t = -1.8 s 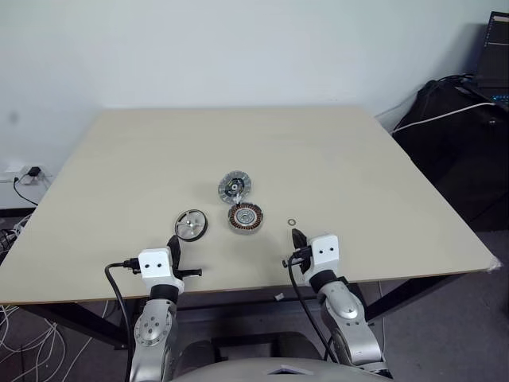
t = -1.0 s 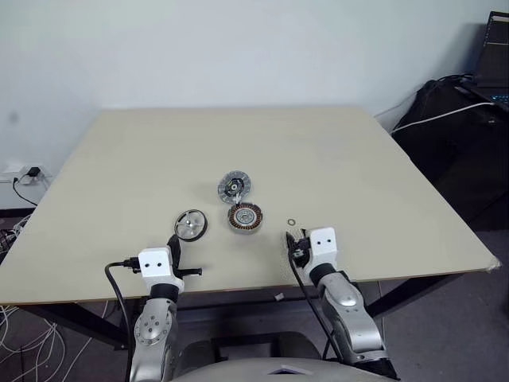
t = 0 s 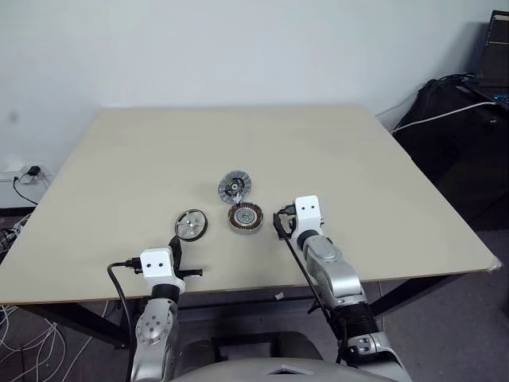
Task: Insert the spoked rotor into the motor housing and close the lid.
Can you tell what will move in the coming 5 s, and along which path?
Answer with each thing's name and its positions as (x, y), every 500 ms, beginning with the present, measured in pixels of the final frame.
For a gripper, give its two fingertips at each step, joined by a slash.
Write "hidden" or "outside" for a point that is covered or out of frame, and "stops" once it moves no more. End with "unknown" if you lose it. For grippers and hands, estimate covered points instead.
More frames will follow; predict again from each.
right gripper: (275, 214)/(303, 213) (278, 220)/(302, 219) (274, 220)/(299, 220) (272, 220)/(296, 220) (279, 222)/(291, 221) (278, 216)/(284, 215) (255, 213)/(261, 212) (238, 214)/(243, 213) (237, 214)/(242, 213) (237, 215)/(243, 214) (231, 219)/(246, 211)

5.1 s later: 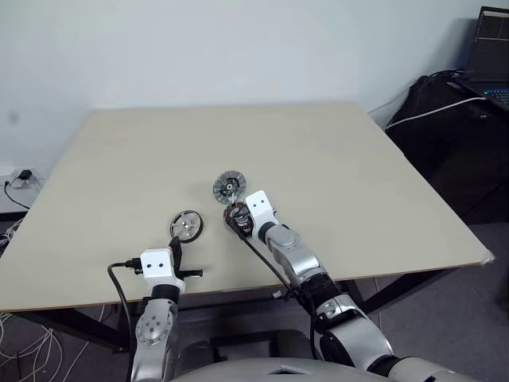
left gripper: (175, 236)/(177, 236) (175, 236)/(177, 236) (175, 236)/(177, 236) (175, 236)/(177, 236) (175, 236)/(177, 236) (175, 236)/(177, 236) (175, 237)/(177, 237) (175, 237)/(177, 237) (175, 237)/(177, 237) (175, 237)/(177, 237) (170, 242)/(188, 242)
right gripper: (230, 220)/(247, 210) (237, 217)/(246, 212) (239, 214)/(244, 212) (238, 214)/(243, 212) (238, 215)/(243, 213) (238, 215)/(243, 213) (238, 214)/(243, 212) (238, 212)/(243, 211) (240, 211)/(245, 210) (241, 210)/(246, 209) (251, 212)/(254, 209)

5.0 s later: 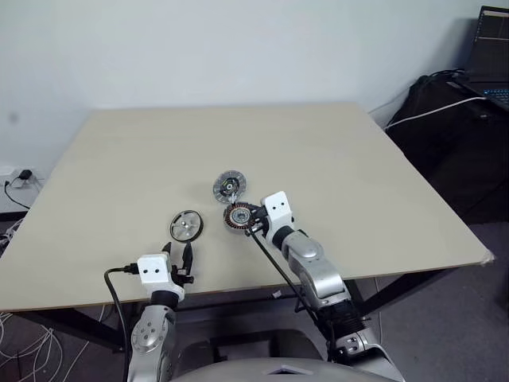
spoked rotor: (186, 227) (188, 226) (188, 226) (188, 226) (188, 225) (189, 224) (190, 224) (191, 223) (192, 222) (198, 218) (209, 216)
left gripper: (170, 242)/(188, 242) (163, 237)/(193, 232) (167, 240)/(190, 228) (172, 238)/(192, 225) (177, 236)/(194, 223) (182, 235)/(195, 221) (183, 233)/(193, 220) (184, 232)/(192, 220) (184, 233)/(187, 228) (188, 230)/(190, 225) (197, 228)/(200, 224)
right gripper: (251, 212)/(254, 209) (251, 216)/(254, 214) (256, 222)/(258, 220) stops

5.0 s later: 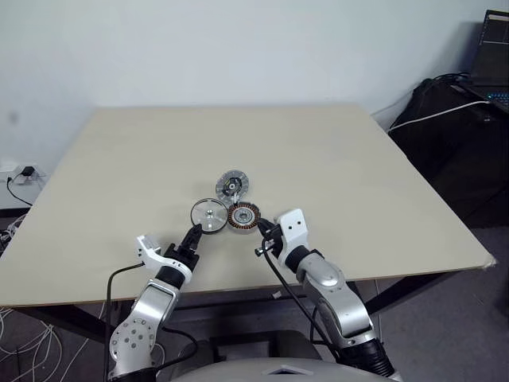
spoked rotor: (209, 216) (231, 206) (236, 212) (241, 211) (246, 208) (247, 212) (249, 216) stops
left gripper: (197, 228)/(200, 224) (219, 216)/(220, 212) (227, 220)/(229, 216) (229, 220)/(232, 216) (234, 217)/(236, 211) (235, 212)/(242, 202) (232, 213)/(240, 207) (218, 214)/(238, 214) (207, 217)/(233, 220) (205, 217)/(232, 222) (202, 217)/(232, 223)
right gripper: (257, 220)/(259, 218) (258, 221)/(261, 220) (259, 228)/(262, 227) (260, 228)/(262, 227) (261, 230)/(263, 228) (261, 231)/(263, 229) (261, 231)/(263, 229) (260, 230)/(263, 228) (255, 225)/(258, 224) (249, 221)/(252, 219) (242, 216)/(246, 214)

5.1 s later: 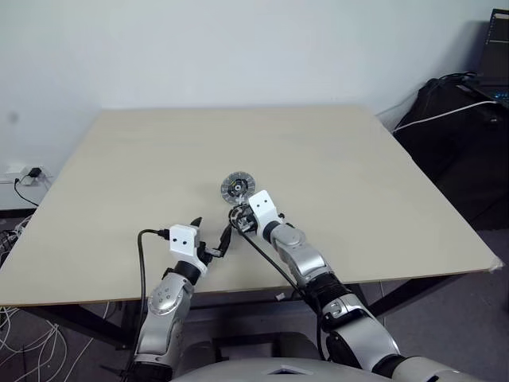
spoked rotor: (246, 217) (244, 217) (244, 217) (246, 217) (246, 217) (245, 217) (244, 217) (245, 217) (254, 222) (256, 232) (264, 236)
motor housing with copper coils: (246, 220) (244, 220) (244, 220) (246, 220) (246, 220) (245, 220) (244, 220) (245, 219) (253, 224) (255, 234) (262, 240)
round grey motor lid: (238, 188) (237, 188) (237, 188) (239, 188) (239, 188) (238, 188) (237, 188) (239, 189) (251, 193) (259, 201) (278, 206)
left gripper: (201, 217)/(231, 224) (206, 220)/(229, 227) (215, 227)/(223, 229) (216, 228)/(220, 228) (216, 228)/(220, 228) (217, 228)/(220, 228) (217, 228)/(220, 228) stops
right gripper: (241, 215)/(245, 213) (248, 217)/(252, 214) (252, 220)/(257, 216) (247, 236)/(258, 213) (249, 238)/(254, 209) (247, 237)/(251, 208) (245, 233)/(248, 208) (246, 231)/(248, 208) (254, 237)/(258, 213) (255, 247)/(263, 223) (255, 250)/(272, 229)

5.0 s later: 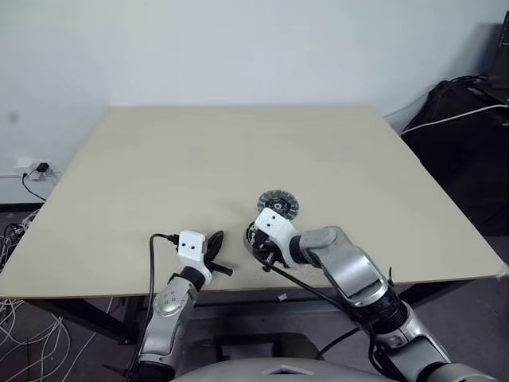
spoked rotor: (264, 236) (266, 234) (263, 244) (255, 242) (254, 242) (254, 242) (255, 242) (255, 242) (255, 242) (257, 240) (266, 232)
round grey motor lid: (278, 206) (285, 208) (282, 217) (268, 221) (271, 215) (272, 216) (273, 216) (274, 216) (274, 218) (281, 219) (295, 220)
right gripper: (255, 250)/(272, 229) (254, 246)/(275, 229) (251, 254)/(273, 237) (235, 247)/(268, 228) (231, 254)/(262, 225) (251, 270)/(262, 230) (259, 269)/(262, 232) (259, 264)/(262, 232) (260, 261)/(260, 233) (261, 256)/(262, 231) (261, 248)/(269, 224)

